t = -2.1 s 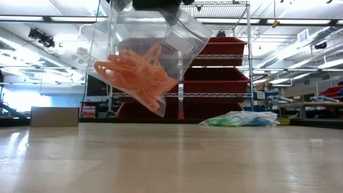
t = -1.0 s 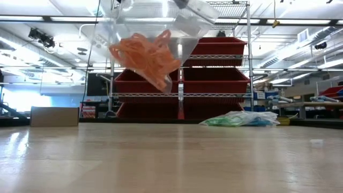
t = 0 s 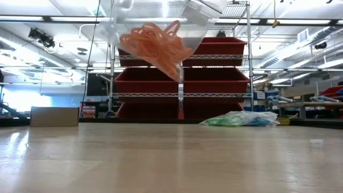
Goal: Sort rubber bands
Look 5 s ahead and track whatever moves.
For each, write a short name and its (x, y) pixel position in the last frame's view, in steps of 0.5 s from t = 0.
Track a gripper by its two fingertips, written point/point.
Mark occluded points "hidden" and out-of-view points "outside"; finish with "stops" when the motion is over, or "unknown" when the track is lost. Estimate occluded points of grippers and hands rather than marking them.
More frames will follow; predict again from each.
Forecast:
clear zip bag of orange rubber bands: (164, 25) (164, 26) (163, 28) (161, 30) (158, 32) (154, 33) (151, 33) (151, 35) (151, 38) (153, 40) (156, 42)
robot's left gripper: outside outside outside outside outside outside outside outside outside (143, 1)/(143, 1) outside
robot's right gripper: outside outside outside outside (176, 9)/(175, 11) (194, 26)/(194, 27) (212, 36)/(211, 37) (208, 25)/(207, 28) outside outside outside/(152, 8)

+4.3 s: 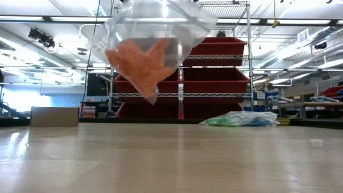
clear zip bag of orange rubber bands: (152, 40) (155, 42) (157, 44) (159, 45) (158, 47) (156, 48) (158, 48) (153, 52) (151, 53) (152, 54) (149, 54)
robot's left gripper: outside outside outside outside outside outside outside outside (143, 1)/(143, 1) stops
robot's right gripper: outside outside outside/(150, 3) (162, 18)/(162, 18) (154, 5)/(154, 7) outside/(153, 1) outside (162, 12)/(162, 12) (181, 31)/(181, 31) (214, 54)/(214, 54) (214, 35)/(214, 36)

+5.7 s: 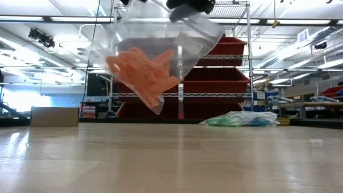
clear zip bag of orange rubber bands: (153, 50) (164, 62) (190, 88) (200, 101) (208, 109) stops
robot's left gripper: outside (145, 6)/(144, 6) (149, 13)/(151, 13) (132, 58)/(131, 58) (134, 71)/(135, 69) (135, 46)/(137, 44) (114, 8)/outside (112, 34)/(108, 26) (110, 55)/(105, 48) (110, 52)/(106, 45) (111, 52)/(106, 45)
robot's right gripper: (170, 5)/(172, 17) (170, 28)/(170, 29) (186, 67)/(186, 67) (198, 84)/(198, 84) (215, 100)/(216, 100) (209, 54)/(215, 57) (232, 18)/(232, 28) (233, 40)/(232, 48) (238, 54)/(238, 61) (237, 46)/(237, 56) (237, 46)/(237, 56)

